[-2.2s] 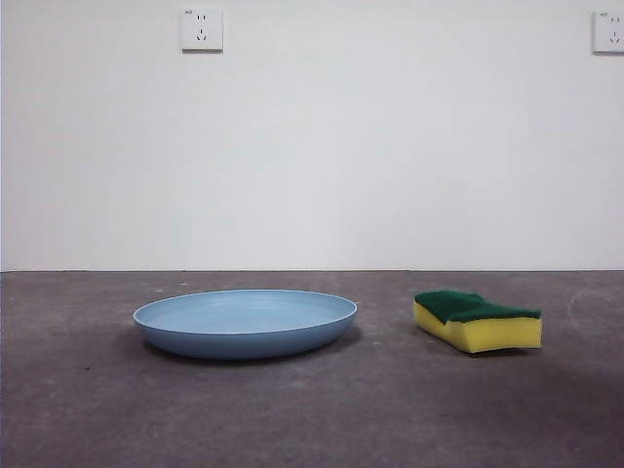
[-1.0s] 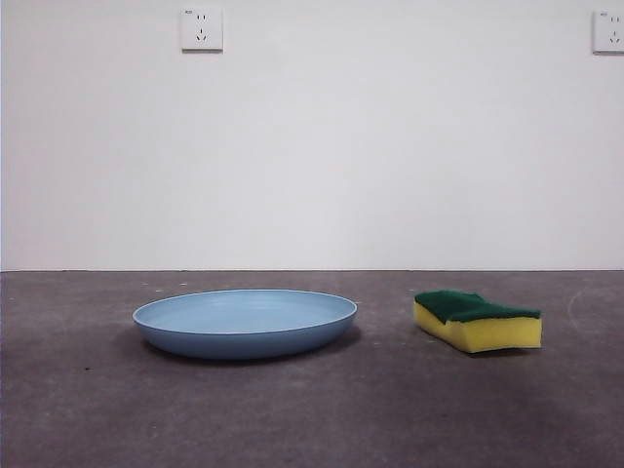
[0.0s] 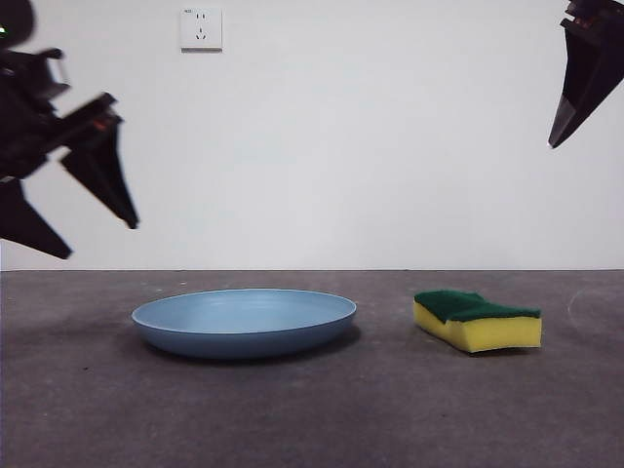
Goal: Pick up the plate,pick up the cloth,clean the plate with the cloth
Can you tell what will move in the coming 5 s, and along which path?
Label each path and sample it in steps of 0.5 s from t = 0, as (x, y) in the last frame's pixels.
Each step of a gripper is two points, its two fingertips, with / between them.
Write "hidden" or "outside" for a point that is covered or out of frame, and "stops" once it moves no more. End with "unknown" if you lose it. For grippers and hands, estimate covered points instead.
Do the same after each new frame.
blue plate: (245, 323) (245, 323) (244, 315) (228, 245) (189, 118) (185, 145) (240, 205) (329, 246) (339, 243) (356, 221) (357, 208)
yellow and green sponge: (477, 322) (477, 322) (477, 322) (477, 322) (476, 323) (472, 317) (433, 248) (393, 194) (415, 255) (346, 202) (350, 200)
left gripper: (135, 226)/(68, 255) (183, 287)/(129, 306) (166, 311)/(148, 314) (153, 222)/(136, 218) (111, 95)/(92, 90) (109, 119)/(91, 113) (162, 174)/(145, 168) (243, 214)/(226, 207) (251, 211)/(233, 206) (260, 202)/(244, 197) (262, 193)/(246, 190)
right gripper: (552, 146)/(622, 174) (552, 146)/(622, 174) (544, 144)/(616, 172) (497, 162)/(565, 187) (452, 275)/(495, 280) (467, 306)/(487, 307) (436, 236)/(449, 237) (395, 182)/(408, 186) (412, 243)/(424, 246) (353, 194)/(365, 197) (355, 193)/(366, 196)

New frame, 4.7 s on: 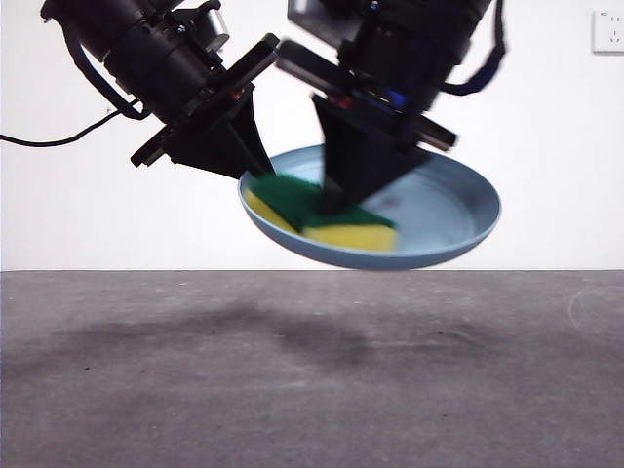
blue plate: (370, 207) (346, 210) (274, 256) (234, 316) (235, 320) stops
yellow and green sponge: (320, 216) (375, 185) (338, 114) (427, 67) (433, 220) (442, 315) (449, 317) stops
left gripper: (273, 188)/(256, 183) (252, 198)/(236, 195) (202, 219)/(186, 215) (164, 281)/(144, 279) (169, 131)/(119, 150) (149, 16)/(86, 45) (137, 0)/(74, 32) (156, 0)/(96, 7) (97, 0)/(37, 16) (83, 0)/(25, 33) (88, 0)/(30, 48)
right gripper: (324, 210)/(335, 213) (380, 178)/(391, 180) (347, 99)/(360, 104) (430, 48)/(445, 54) (432, 207)/(445, 210) (436, 306)/(475, 309) (433, 245)/(493, 248) (426, 43)/(484, 73) (512, 0)/(558, 43) (546, 0)/(581, 68) (546, 0)/(581, 68)

